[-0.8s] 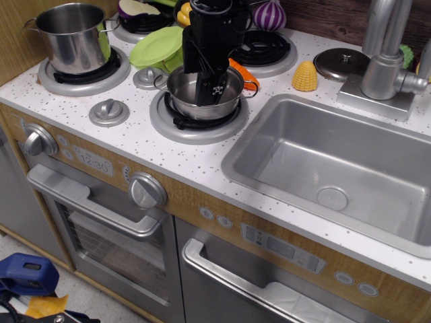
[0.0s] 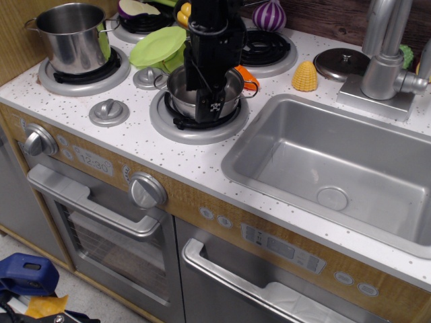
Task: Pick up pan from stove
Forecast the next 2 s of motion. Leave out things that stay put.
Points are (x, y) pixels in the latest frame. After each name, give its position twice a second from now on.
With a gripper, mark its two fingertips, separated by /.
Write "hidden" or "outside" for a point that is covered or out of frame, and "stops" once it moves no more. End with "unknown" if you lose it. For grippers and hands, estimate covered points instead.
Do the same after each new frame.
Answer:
small silver pan: (205, 91) (205, 91) (195, 90) (199, 79) (215, 61)
black robot gripper: (206, 122)/(211, 98) (200, 129)/(205, 106) (199, 127)/(200, 114) (209, 119)/(208, 110) (225, 106)/(224, 98)

